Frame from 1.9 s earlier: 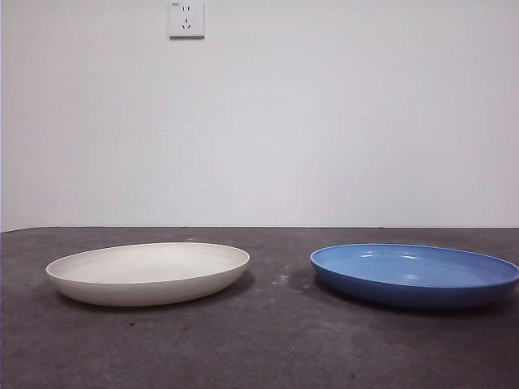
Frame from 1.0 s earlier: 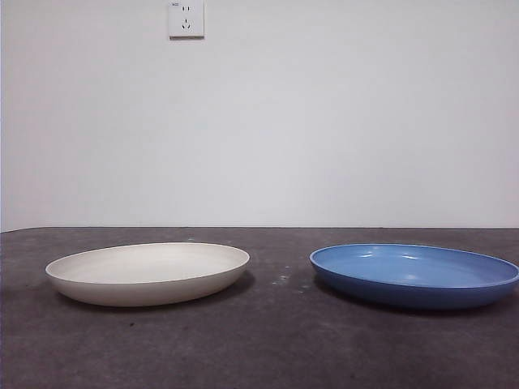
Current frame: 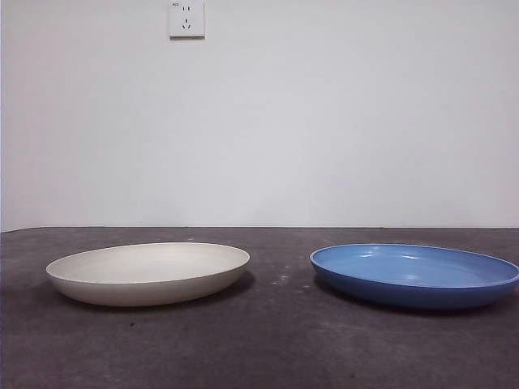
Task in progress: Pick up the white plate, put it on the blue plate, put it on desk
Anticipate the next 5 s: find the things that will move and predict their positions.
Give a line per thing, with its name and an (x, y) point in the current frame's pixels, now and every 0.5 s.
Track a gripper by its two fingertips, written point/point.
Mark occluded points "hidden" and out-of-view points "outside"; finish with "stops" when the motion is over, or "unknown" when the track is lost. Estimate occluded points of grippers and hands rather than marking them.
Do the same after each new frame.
white plate: (148, 273) (148, 273) (148, 273) (148, 273) (148, 273) (148, 273) (148, 273) (149, 274) (154, 274) (162, 271) (193, 190)
left gripper: outside outside (22, 33)/(0, 51) (61, 111)/(0, 128) (85, 185)/(13, 202) (108, 227)/(37, 243) (115, 255)/(49, 266) (104, 262)/(61, 265) (89, 266)/(71, 263) (87, 260)/(81, 256) (121, 180)/(115, 177)

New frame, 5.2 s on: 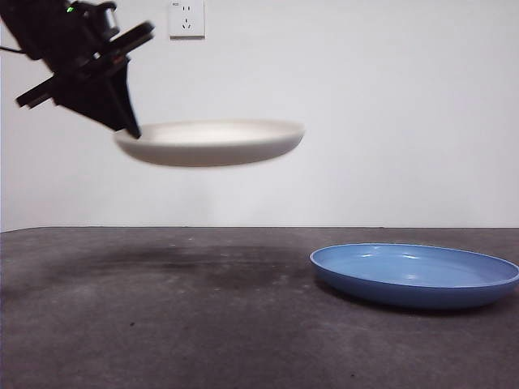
white plate: (209, 143) (301, 141) (367, 194) (405, 232) (418, 258) (411, 260) (389, 261) stops
blue plate: (414, 276) (414, 276) (414, 276) (414, 276) (414, 275) (406, 274) (391, 276) stops
left gripper: (138, 137)/(133, 135) (219, 137)/(213, 136) (278, 188)/(273, 187) (315, 222)/(310, 222) (324, 249)/(318, 250) (328, 245)/(311, 249) (341, 214)/(293, 223) (338, 164)/(293, 180) (240, 13)/(207, 18) (179, 0)/(150, 5) (145, 1)/(112, 48)

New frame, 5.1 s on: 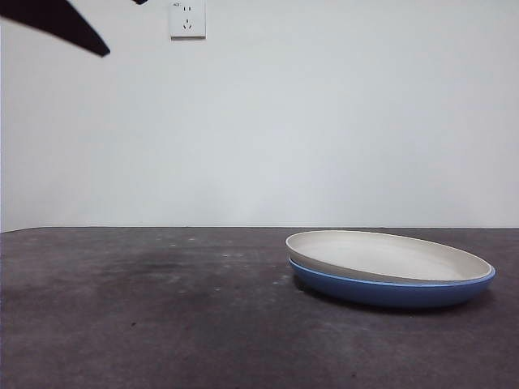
white plate: (387, 263) (387, 263) (387, 263) (387, 263) (387, 263) (387, 263) (386, 263) (385, 263) (380, 233) (355, 192) (305, 198)
blue plate: (391, 276) (391, 276) (391, 276) (391, 276) (391, 276) (391, 276) (390, 276) (389, 276) (384, 245) (358, 203) (309, 210)
left gripper: (142, 2)/(108, 54) (139, 1)/(114, 70) (139, 1)/(114, 70) (139, 1)/(113, 70) (139, 1)/(113, 70) (139, 1)/(113, 70) (140, 1)/(114, 70) stops
right gripper: outside outside outside (473, 146)/(517, 161) (461, 205)/(517, 218) (459, 251)/(507, 260) (459, 266)/(492, 270) (460, 273)/(481, 270) (455, 237)/(472, 233) (430, 191)/(447, 187) (382, 199)/(398, 196)

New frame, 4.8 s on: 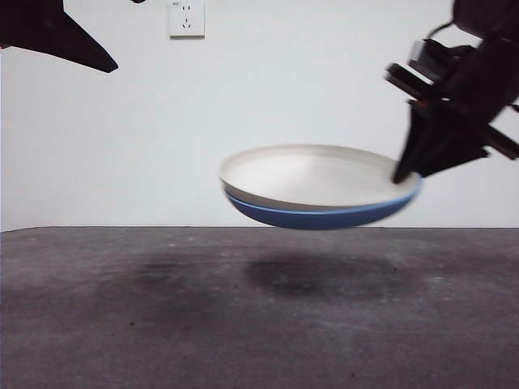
white plate: (319, 182) (281, 227) (277, 246) (278, 253) (278, 258) stops
blue plate: (323, 193) (285, 238) (281, 257) (281, 265) (281, 270) stops
left gripper: (142, 0)/(117, 68) (142, 0)/(117, 68) (142, 0)/(117, 68) (142, 0)/(117, 68) (142, 0)/(117, 68) (142, 0)/(117, 68) (142, 0)/(117, 68) (142, 0)/(117, 68) (142, 0)/(117, 68) (135, 21)/(123, 50) (132, 31)/(127, 41)
right gripper: (396, 182)/(412, 178) (360, 228)/(374, 227) (355, 249)/(367, 249) (353, 254)/(370, 258) (348, 250)/(375, 262) (356, 195)/(393, 215) (403, 111)/(442, 135) (462, 75)/(501, 105) (481, 65)/(517, 98) (490, 71)/(511, 91) (484, 74)/(495, 81)

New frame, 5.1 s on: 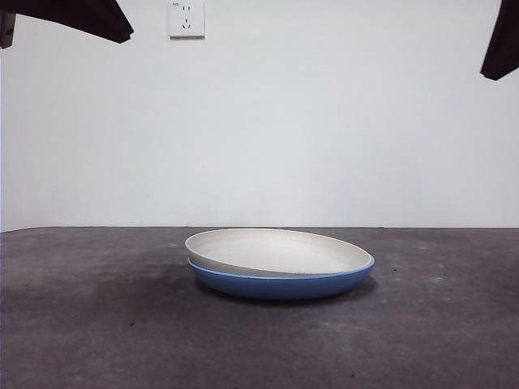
left gripper: (132, 32)/(127, 40) (132, 31)/(127, 39) (133, 8)/(128, 15) outside outside outside outside outside outside outside outside
right gripper: (483, 74)/(493, 79) (464, 66)/(473, 72) (457, 63)/(467, 69) (455, 62)/(465, 68) (455, 62)/(465, 68) (455, 62)/(465, 68) (455, 62)/(465, 68) (455, 62)/(465, 68) (455, 61)/(464, 68) (454, 61)/(464, 67) outside

